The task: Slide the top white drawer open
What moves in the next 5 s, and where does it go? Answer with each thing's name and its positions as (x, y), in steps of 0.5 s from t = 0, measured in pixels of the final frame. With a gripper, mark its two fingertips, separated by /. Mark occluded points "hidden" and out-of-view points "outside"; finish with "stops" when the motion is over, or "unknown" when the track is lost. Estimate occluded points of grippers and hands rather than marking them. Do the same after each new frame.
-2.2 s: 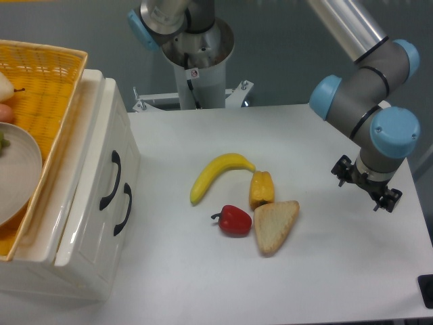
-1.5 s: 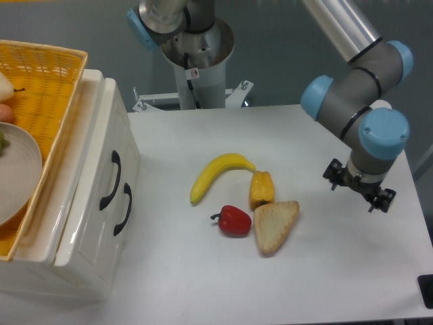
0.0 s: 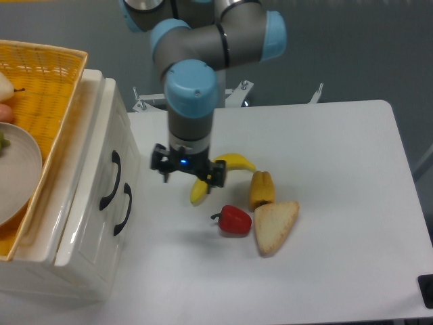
white drawer with black handle: (32, 180) (32, 180) (32, 180) (32, 180) (32, 180) (31, 180) (31, 181) (34, 181) (38, 180) (42, 180) (47, 182)
gripper: (205, 188)/(166, 178) (174, 178)/(131, 169) (164, 182)/(122, 173) (161, 185)/(119, 179) (159, 186)/(117, 181) (157, 188)/(115, 182) (155, 192)/(114, 187) (161, 191)/(120, 186) (164, 190)/(123, 184) (170, 191)/(129, 185) (173, 191)/(132, 185)

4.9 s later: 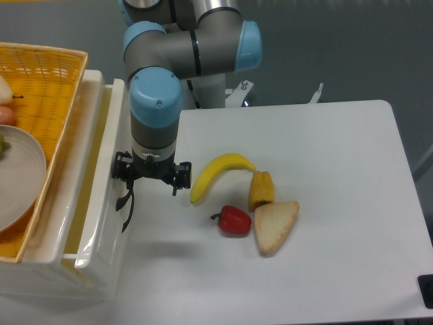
white drawer with black handle: (45, 181) (52, 183) (66, 184) (82, 185) (97, 186) (108, 186) (116, 186) (118, 186) (120, 187) (123, 187) (125, 187)
gripper: (173, 191)/(132, 185) (178, 193)/(136, 188) (194, 194)/(152, 189) (208, 195)/(166, 191) (221, 195)/(180, 191) (232, 194)/(191, 191) (238, 193)/(197, 190) (239, 195)/(198, 192) (240, 196)/(200, 193) (242, 199)/(203, 194) (242, 200)/(203, 194)

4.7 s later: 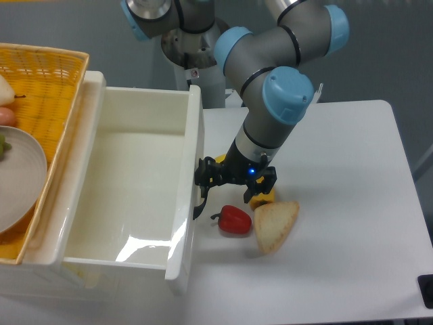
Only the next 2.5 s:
gripper: (244, 199)/(204, 194) (243, 199)/(204, 193) (246, 199)/(207, 193) (256, 197)/(216, 191) (300, 190)/(259, 179) (340, 202)/(302, 186)

